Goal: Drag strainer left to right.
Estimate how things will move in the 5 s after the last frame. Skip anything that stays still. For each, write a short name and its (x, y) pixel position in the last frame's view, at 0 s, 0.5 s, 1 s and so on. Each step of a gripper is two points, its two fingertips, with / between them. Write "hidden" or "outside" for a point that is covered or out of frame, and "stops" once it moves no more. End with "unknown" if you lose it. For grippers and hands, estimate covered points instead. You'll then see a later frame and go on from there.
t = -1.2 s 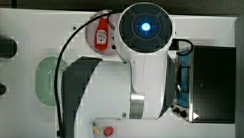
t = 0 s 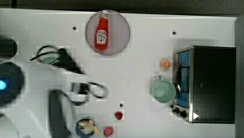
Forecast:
green oval strainer: (54, 81) (54, 81) (55, 81) (57, 81) (64, 81) (82, 81) (100, 80) (120, 81) (130, 81) (133, 81) (133, 81)
gripper: (82, 93)/(68, 74) (49, 103)/(43, 86) (50, 88)/(48, 71) (71, 91)/(71, 76) (75, 88)/(75, 73) (88, 89)/(89, 74) (110, 88)/(112, 73) (129, 90)/(130, 75) (140, 89)/(141, 74) (142, 91)/(142, 75) (141, 81)/(131, 63)

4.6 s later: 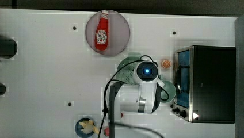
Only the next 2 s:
gripper: (142, 91)/(139, 75) (142, 81)/(129, 63) (161, 100)/(139, 76) (157, 96)/(135, 74) (151, 93)/(131, 74)

